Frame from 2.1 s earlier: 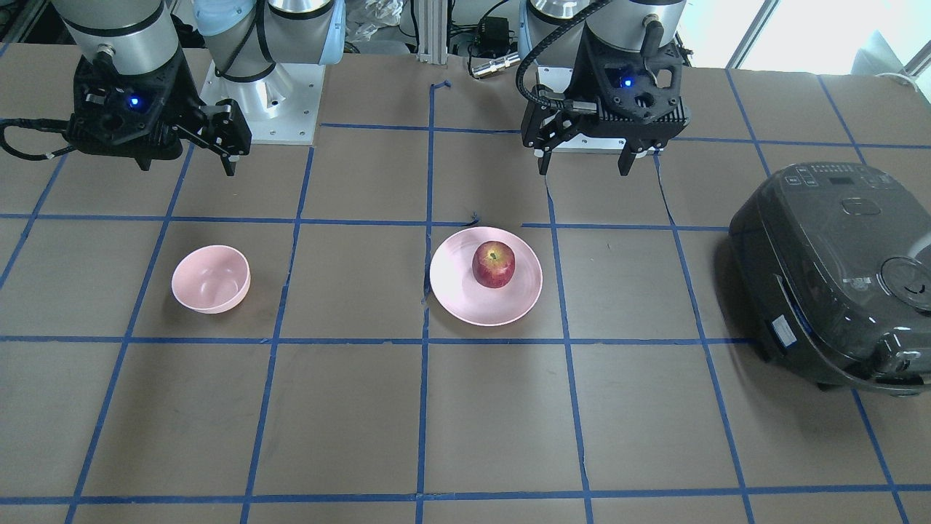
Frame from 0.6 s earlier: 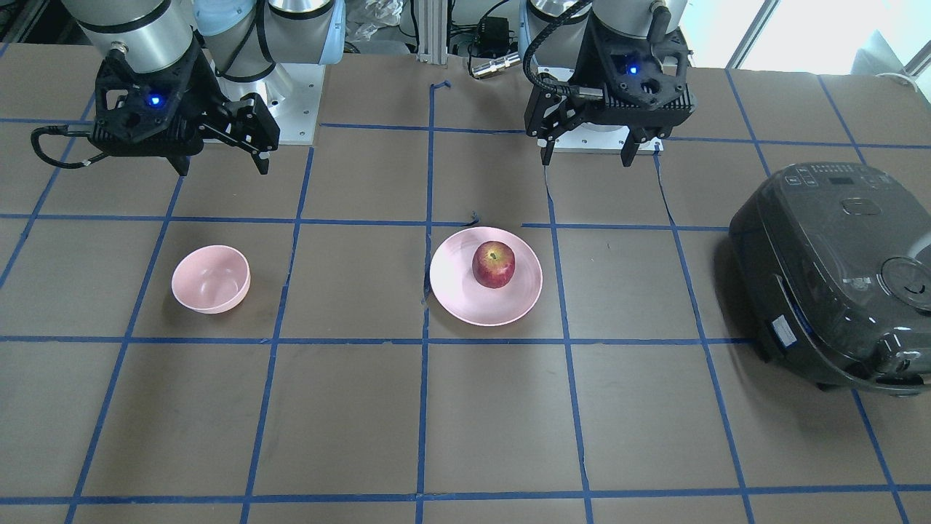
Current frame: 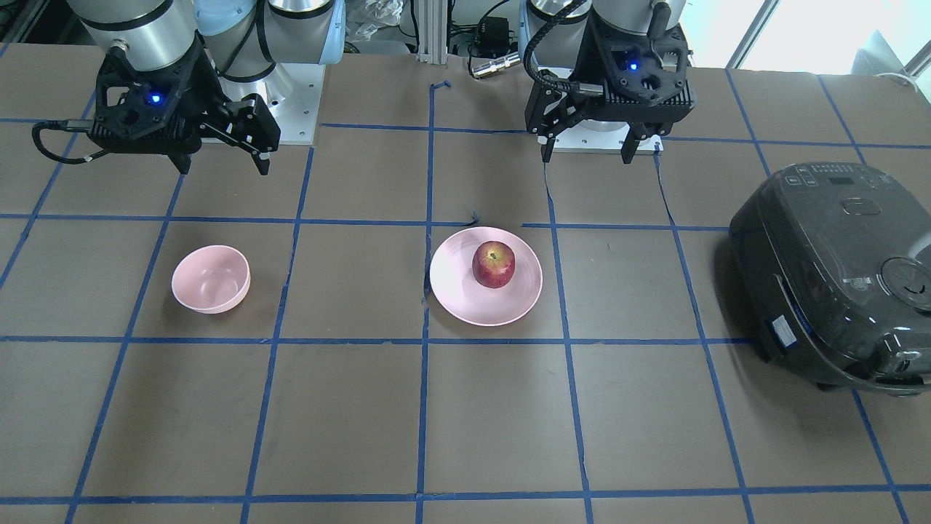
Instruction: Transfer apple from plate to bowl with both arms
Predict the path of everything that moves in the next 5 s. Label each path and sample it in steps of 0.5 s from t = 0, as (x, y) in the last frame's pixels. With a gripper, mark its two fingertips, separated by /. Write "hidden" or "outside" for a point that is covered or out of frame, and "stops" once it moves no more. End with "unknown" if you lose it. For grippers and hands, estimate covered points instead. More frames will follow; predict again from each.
red apple: (493, 263) (493, 263) (493, 263) (493, 263) (493, 263) (493, 263) (491, 269) (488, 279) (493, 290) (505, 294) (506, 295)
pink bowl: (211, 278) (211, 278) (211, 278) (211, 278) (211, 278) (211, 278) (211, 278) (211, 278) (211, 278) (215, 274) (289, 271)
robot's left gripper: (619, 161)/(546, 161) (614, 164)/(542, 164) (598, 185)/(529, 184) (547, 230)/(488, 230) (522, 257)/(471, 261) (515, 267)/(468, 271) (508, 270)/(469, 274) (507, 281)/(464, 285) (515, 289)/(469, 294) (530, 293)/(483, 299) (531, 293)/(483, 300)
robot's right gripper: (263, 169)/(191, 169) (264, 175)/(195, 169) (264, 175)/(194, 169) (261, 177)/(191, 172) (224, 207)/(155, 205) (208, 250)/(148, 250) (211, 266)/(159, 269) (214, 272)/(167, 274) (202, 276)/(185, 277) (197, 276)/(194, 276) (259, 274)/(256, 275)

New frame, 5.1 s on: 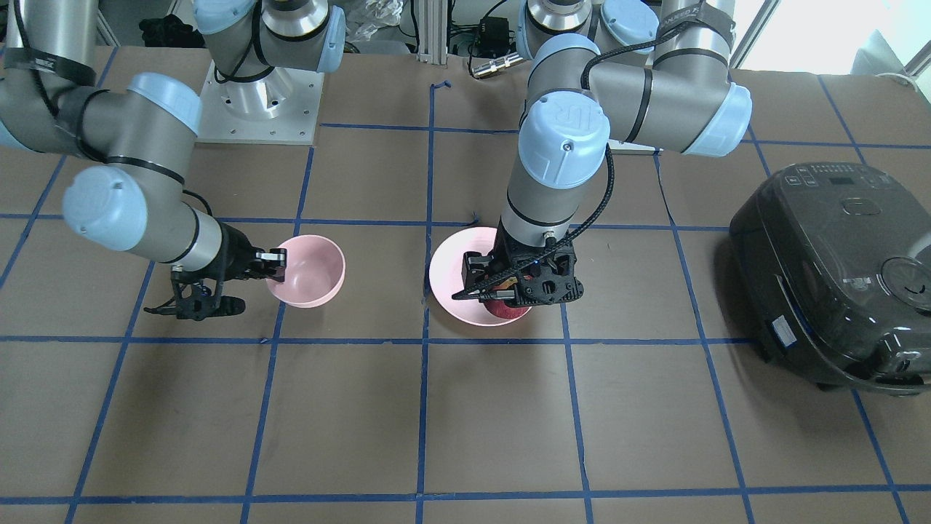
red apple: (506, 295) (506, 294) (504, 294) (453, 288) (389, 280) (356, 277) (347, 279) (341, 284) (343, 283) (349, 278) (349, 278)
pink bowl: (305, 271) (345, 275) (349, 281) (349, 282) (349, 282) (349, 282) (348, 282) (343, 281) (344, 279) stops
robot's left gripper: (530, 293)/(483, 300) (529, 292)/(482, 299) (526, 290)/(479, 300) (492, 282)/(448, 296) (413, 273)/(371, 291) (367, 272)/(327, 292) (367, 272)/(328, 291) (369, 273)/(329, 292) (377, 270)/(324, 285) (410, 227)/(347, 233) (502, 164)/(434, 162)
robot's right gripper: (277, 275)/(274, 275) (325, 279)/(322, 280) (329, 278)/(303, 280) (271, 277)/(213, 277) (214, 257)/(147, 253) (209, 251)/(143, 246) (207, 247)/(140, 242) (205, 240)/(138, 235) (212, 224)/(143, 221) (246, 211)/(175, 212) (254, 189)/(182, 191)

